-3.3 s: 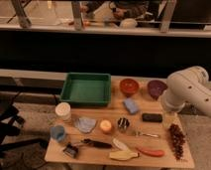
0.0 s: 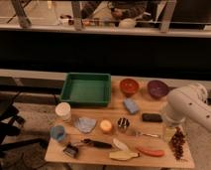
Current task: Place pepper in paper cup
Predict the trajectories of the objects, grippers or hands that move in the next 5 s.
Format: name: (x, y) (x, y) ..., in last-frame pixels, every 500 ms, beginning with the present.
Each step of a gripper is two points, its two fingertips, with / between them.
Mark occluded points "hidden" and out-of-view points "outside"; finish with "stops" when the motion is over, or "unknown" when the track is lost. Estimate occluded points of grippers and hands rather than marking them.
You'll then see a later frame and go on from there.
robot's right gripper: (165, 137)/(158, 112) (165, 143)/(158, 118) (165, 148)/(157, 122) (159, 151)/(152, 124) (152, 157)/(145, 130) (147, 156)/(141, 130) (148, 156)/(143, 130) (150, 164)/(143, 137) (147, 168)/(139, 141) (147, 164)/(139, 138) (147, 165)/(140, 138)

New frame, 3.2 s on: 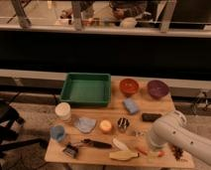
robot's right gripper: (149, 159)/(143, 132) (149, 166)/(141, 139) (147, 166)/(138, 139) (147, 164)/(139, 137) (147, 165)/(139, 139) (146, 163)/(139, 139) (147, 160)/(142, 138) (146, 158)/(142, 140) (146, 158)/(142, 142) (144, 151)/(143, 148) (146, 148)/(145, 146)

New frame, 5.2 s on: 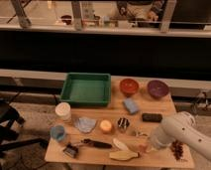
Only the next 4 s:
red chili pepper: (151, 148) (148, 145) (145, 142) (142, 140) (139, 137) (137, 134) (134, 132) (131, 129) (129, 127)
robot's right gripper: (147, 146)/(147, 144) (148, 143)/(148, 140) (151, 139)/(150, 136) (152, 136)/(151, 133) (151, 136)/(150, 133) (140, 133)/(139, 131) (133, 130)/(133, 128) (129, 125)/(128, 122) (124, 126)/(122, 117)

